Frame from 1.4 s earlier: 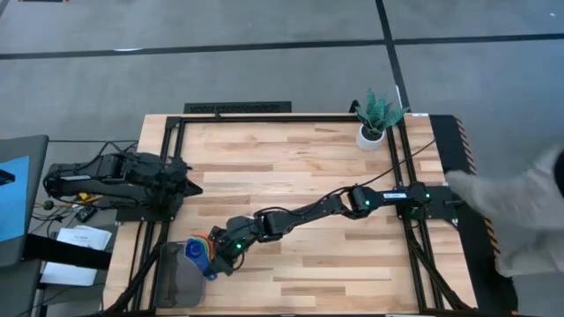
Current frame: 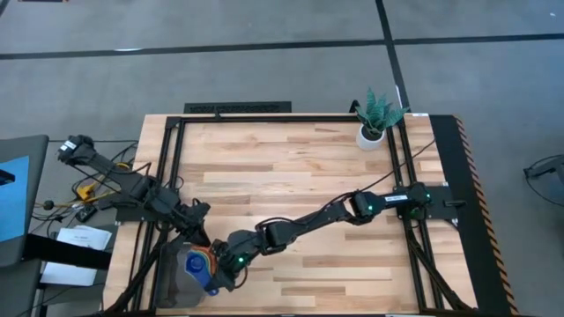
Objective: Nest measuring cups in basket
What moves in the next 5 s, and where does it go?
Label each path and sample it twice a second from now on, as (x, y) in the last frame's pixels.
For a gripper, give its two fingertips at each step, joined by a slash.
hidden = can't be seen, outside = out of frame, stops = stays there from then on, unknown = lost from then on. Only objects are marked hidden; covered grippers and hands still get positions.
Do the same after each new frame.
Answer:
grey rectangular basket: (181, 275) (181, 274) (181, 274) (182, 274) (186, 272) (193, 270) (196, 269) (196, 269) stops
nested multicoloured measuring cups: (203, 264) (204, 264) (204, 264) (205, 263) (207, 268) (209, 273) (209, 266) (210, 254) stops
dark blue measuring cup: (200, 271) (202, 271) (203, 271) (204, 271) (206, 275) (208, 280) (208, 273) (208, 259) (208, 255) (209, 260) (209, 260)
robot's left gripper: (209, 247)/(208, 247) (206, 242)/(206, 243) (187, 244)/(187, 245) (194, 248)/(194, 249) (205, 250)/(205, 252) (219, 247)/(219, 248) (209, 231)/(209, 232) (211, 211)/(211, 212) (208, 189)/(208, 190) stops
robot's right gripper: (203, 287)/(204, 284) (208, 283)/(209, 281) (212, 287)/(212, 284) (215, 287)/(214, 285) (218, 291)/(217, 289) (220, 296)/(220, 294) (222, 291)/(221, 289) (217, 268)/(217, 266) (218, 267)/(218, 264) (217, 278)/(218, 275) (220, 277)/(220, 275)

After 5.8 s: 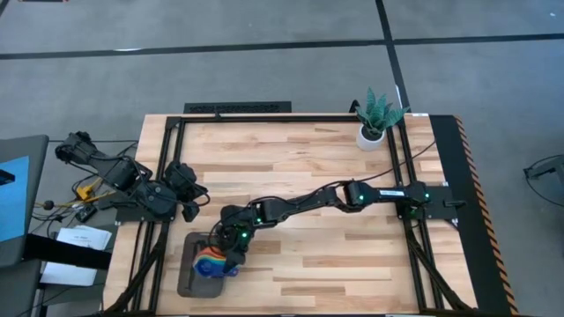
grey rectangular basket: (202, 265) (203, 265) (204, 265) (204, 265) (212, 259) (218, 254) stops
nested multicoloured measuring cups: (213, 260) (218, 254) (213, 250) (211, 250) (219, 243) (225, 237) stops
dark blue measuring cup: (212, 268) (205, 262) (203, 273) (201, 274) (211, 267) (219, 262) stops
robot's left gripper: (208, 189)/(208, 190) (208, 190)/(208, 191) (208, 191)/(208, 192) (207, 192)/(207, 193) (201, 184)/(201, 185) (199, 174)/(199, 175) (212, 155)/(212, 155) (231, 133)/(231, 133) (230, 145)/(230, 145) (222, 147)/(222, 147) (218, 160)/(218, 160)
robot's right gripper: (223, 273)/(224, 267) (221, 264)/(224, 260) (228, 260)/(231, 255) (225, 258)/(230, 252) (226, 240)/(233, 232) (230, 210)/(237, 198) (268, 147)/(274, 133) (322, 115)/(322, 111) (348, 138)/(348, 136) (348, 152)/(348, 152) (352, 159)/(352, 159)

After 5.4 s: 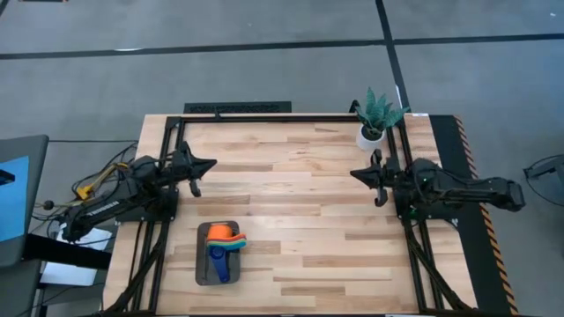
robot's left gripper: (216, 161)/(216, 161) (218, 169)/(218, 169) (221, 174)/(221, 174) stops

